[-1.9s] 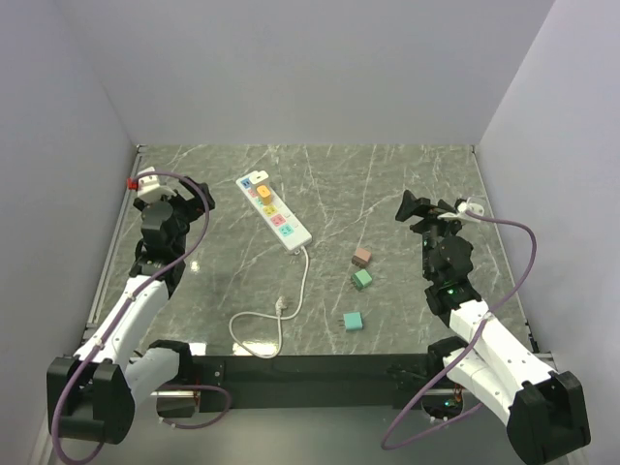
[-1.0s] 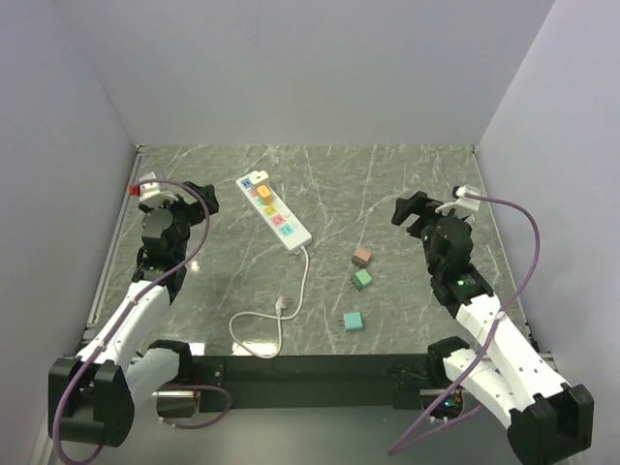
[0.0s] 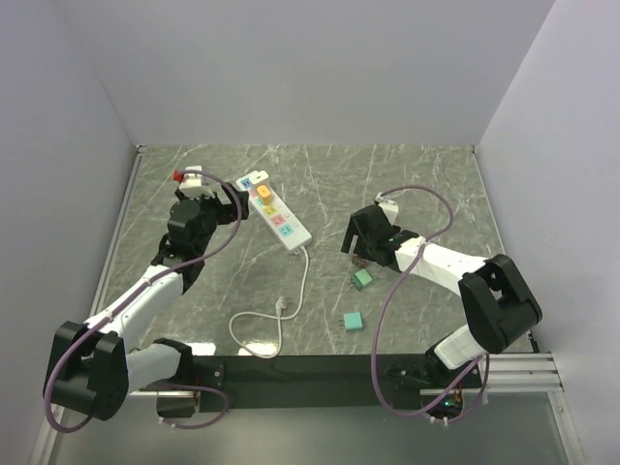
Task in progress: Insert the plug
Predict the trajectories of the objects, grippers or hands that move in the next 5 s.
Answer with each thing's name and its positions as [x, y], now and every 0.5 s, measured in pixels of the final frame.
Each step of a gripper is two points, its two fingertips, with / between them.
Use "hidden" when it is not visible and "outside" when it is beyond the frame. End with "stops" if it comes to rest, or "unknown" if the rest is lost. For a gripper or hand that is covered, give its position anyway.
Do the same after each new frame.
brown plug adapter: [361, 258] [361, 258] [354, 251] [334, 225] [317, 203] [305, 196] [303, 196] [306, 200] [309, 214] [312, 219] [313, 219]
robot's left gripper: [216, 195]/[246, 192] [228, 195]/[259, 197] [251, 199]/[281, 205] [279, 203]/[304, 215] [296, 203]/[319, 213] [298, 194]/[320, 200] [305, 195]/[313, 197] [304, 200]/[310, 204] [311, 220]/[313, 227] stops
robot's right gripper: [348, 245]/[374, 253] [350, 251]/[371, 257] [347, 243]/[360, 247] [323, 196]/[335, 201] [311, 184]/[321, 189] [302, 186]/[311, 191] [299, 186]/[309, 191] [316, 185]/[332, 181] [318, 220]/[320, 197] [312, 229]/[311, 219] [312, 230]/[311, 219]

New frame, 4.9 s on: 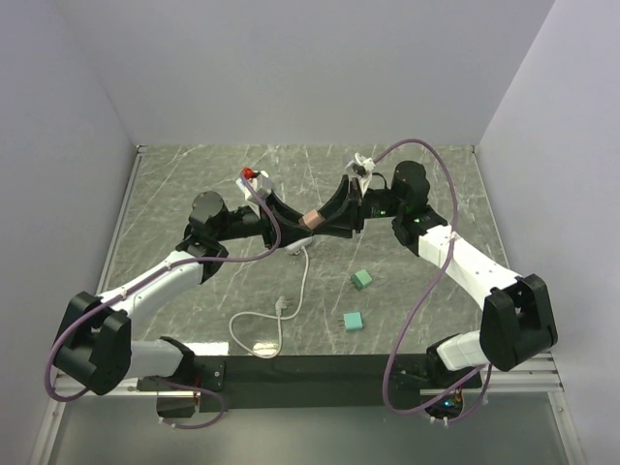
brown plug adapter: [312, 220] [317, 210] [311, 199] [288, 187] [281, 196] [277, 201] [279, 202] [281, 204] [283, 208] [283, 212] hidden
white power strip: [274, 212] [274, 212] [274, 212] [274, 212] [274, 212] [274, 212] [274, 212] [277, 214] [281, 218] stops
robot's left gripper: [312, 223]/[314, 231] [303, 220]/[307, 232] [276, 197]/[287, 205] [234, 195]/[249, 193] [233, 177]/[248, 173] [242, 170]/[257, 166] [248, 172]/[264, 168] [257, 176]/[272, 174] [264, 180]/[279, 179] stops
robot's right gripper: [312, 229]/[311, 219] [323, 209]/[323, 207] [315, 198]/[318, 193] [286, 186]/[292, 182] [275, 192]/[282, 189] [275, 200]/[281, 197] [276, 199]/[282, 196] [278, 200]/[284, 197] [280, 206]/[287, 203] [280, 210]/[286, 207] [280, 211]/[287, 208]

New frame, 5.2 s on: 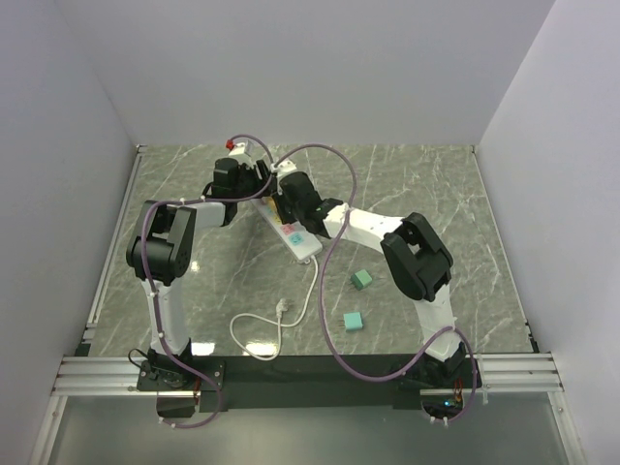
white power strip: [285, 221] [285, 221] [285, 221] [285, 223] [286, 227] [285, 229] stops
robot's left gripper: [267, 184]/[281, 183] [266, 184]/[281, 183] [267, 184]/[281, 183] [268, 186]/[283, 186] [272, 190]/[286, 191] [273, 191]/[287, 193] [273, 191]/[287, 193] [274, 194]/[289, 196] [273, 197]/[290, 199] [257, 181]/[281, 181] [277, 196]/[300, 200]
robot's right gripper: [280, 212]/[286, 209] [279, 211]/[285, 208] [280, 215]/[286, 211] [280, 218]/[287, 215] [281, 224]/[288, 220] [281, 225]/[288, 222] [280, 226]/[287, 223] [277, 241]/[291, 234] [288, 249]/[309, 239] [326, 267]/[349, 259] [351, 276]/[373, 274]

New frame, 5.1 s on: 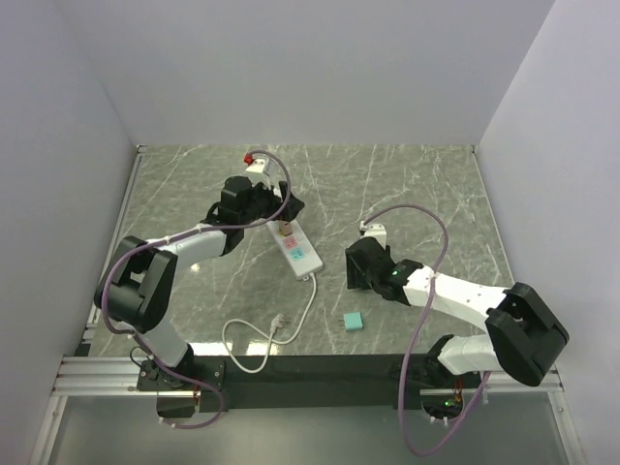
green plug adapter: hidden hidden hidden [333, 250] [328, 252] [326, 256] [320, 259] stops
robot's left gripper: [281, 199]/[303, 204] [289, 208]/[310, 214] [298, 216]/[315, 224] [314, 241]/[322, 249] [319, 246]/[325, 255] [321, 250]/[327, 257] [323, 243]/[330, 249] [322, 248]/[329, 256] [324, 250]/[328, 256] stops
robot's right gripper: [352, 276]/[373, 274] [348, 283]/[368, 281] [348, 279]/[363, 276] [328, 254]/[342, 248] [322, 259]/[336, 250] [326, 261]/[339, 252] [315, 266]/[328, 256] [318, 262]/[331, 253] stops

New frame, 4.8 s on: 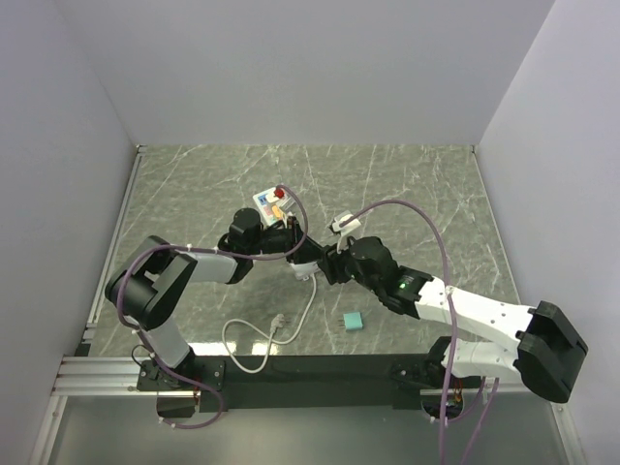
green plug adapter: [322, 259] [318, 254] [313, 254] [313, 252] [311, 253] [309, 255] [310, 254] [314, 250] [310, 240] [302, 234] [296, 233]
robot's left gripper: [326, 253]/[329, 257] [324, 251]/[326, 254] [314, 247]/[316, 250] [312, 246]/[313, 250] [310, 248]/[311, 253] [310, 250]/[310, 255] [309, 249]/[310, 254] [302, 234]/[306, 243] [283, 225]/[292, 230] [271, 226]/[284, 228] [268, 225]/[282, 226]
robot's right gripper: [320, 261]/[334, 252] [315, 259]/[332, 247] [311, 247]/[331, 230] [313, 253]/[321, 241] [310, 261]/[316, 250] [310, 260]/[312, 254] [309, 259]/[311, 253] [318, 251]/[322, 247] [317, 239]/[323, 235] [305, 237]/[311, 233] [297, 237]/[304, 233]

